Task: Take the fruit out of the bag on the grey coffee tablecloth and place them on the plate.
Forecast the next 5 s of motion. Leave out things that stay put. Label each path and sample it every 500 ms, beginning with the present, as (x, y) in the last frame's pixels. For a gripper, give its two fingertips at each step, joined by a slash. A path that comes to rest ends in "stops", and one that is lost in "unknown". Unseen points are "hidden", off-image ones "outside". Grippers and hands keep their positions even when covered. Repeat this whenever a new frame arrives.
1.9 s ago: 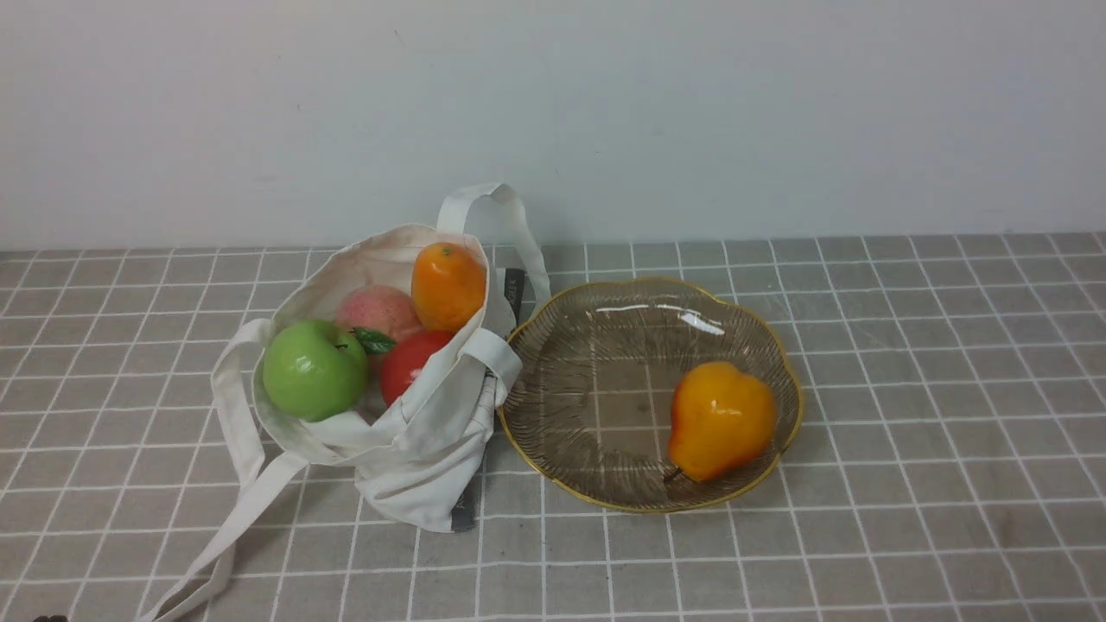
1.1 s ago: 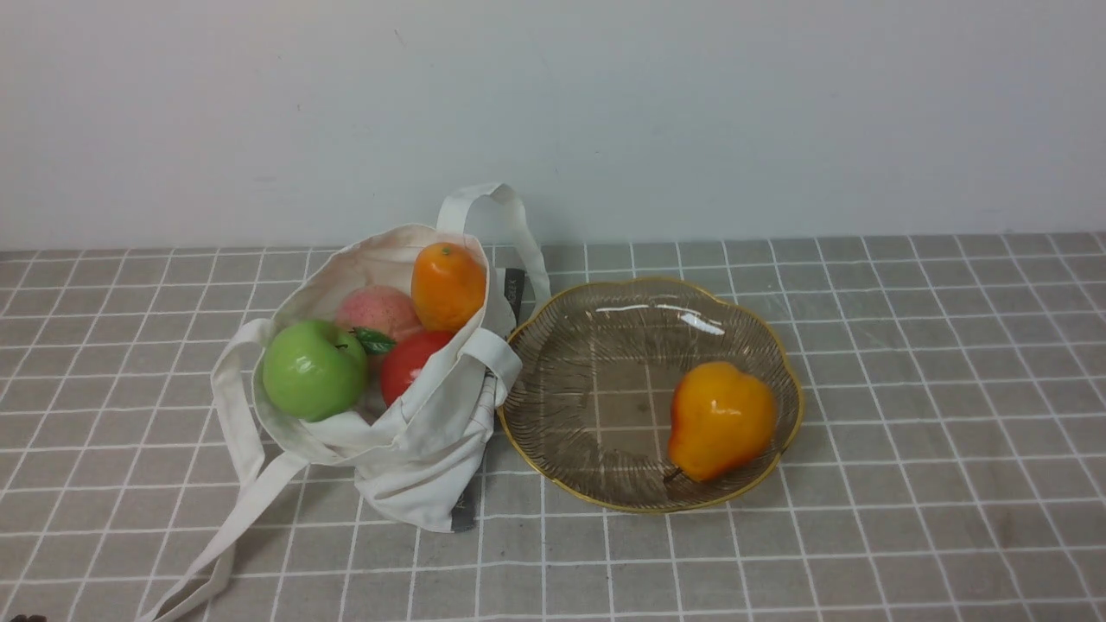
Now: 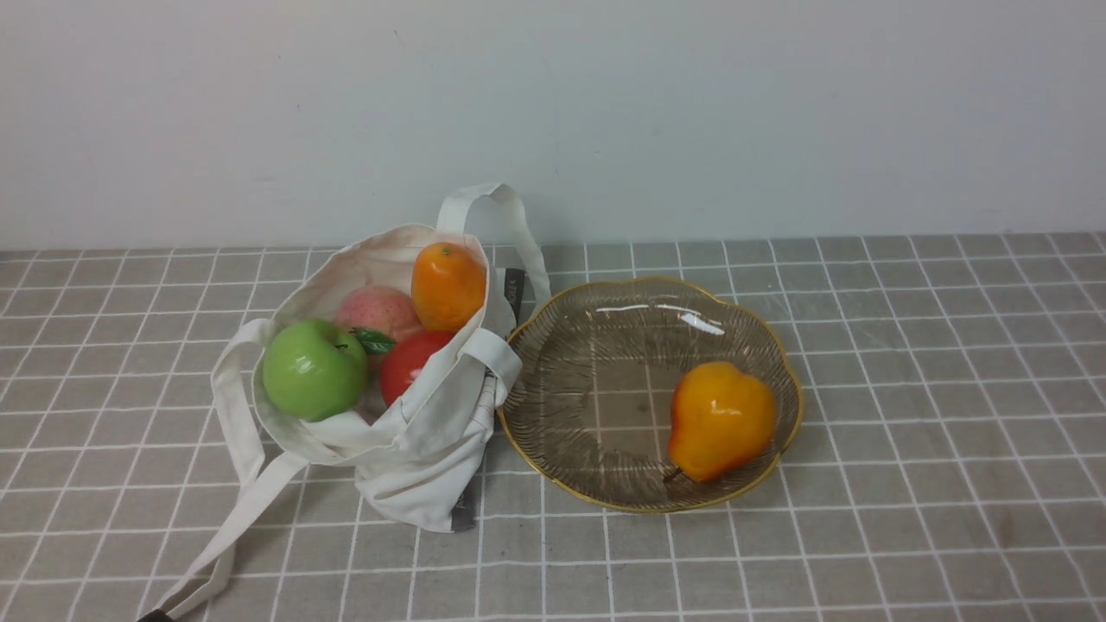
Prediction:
robot's left gripper: outside (165, 593)/(165, 593) (232, 619)/(232, 619) (243, 432)/(254, 431) (239, 339)/(321, 332) (284, 393)/(354, 379) (296, 372)/(325, 366) (289, 282)/(289, 282) (299, 342)/(347, 342) (295, 325)/(361, 371) (284, 354)/(352, 394)

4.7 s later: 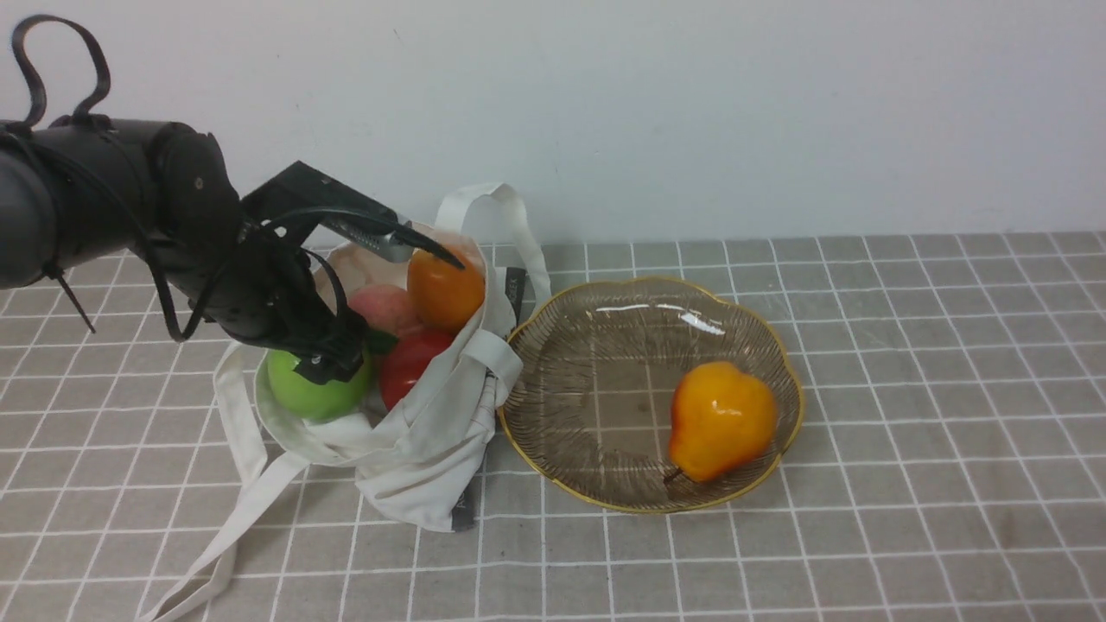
green apple: (318, 371) (317, 335) (317, 298) (435, 327) (634, 399) stops
yellow-orange pear: (721, 420) (721, 420) (721, 420) (725, 418) (733, 415) (740, 405) stops
robot's left gripper: (277, 326)/(348, 369) (289, 357)/(350, 393) (265, 322)/(331, 357) (431, 291)/(500, 306) (595, 379)/(658, 403) (607, 370)/(682, 392) (528, 225)/(553, 230) (378, 317)/(378, 317) (290, 514)/(290, 514) (283, 552)/(283, 552) (269, 555)/(269, 555)

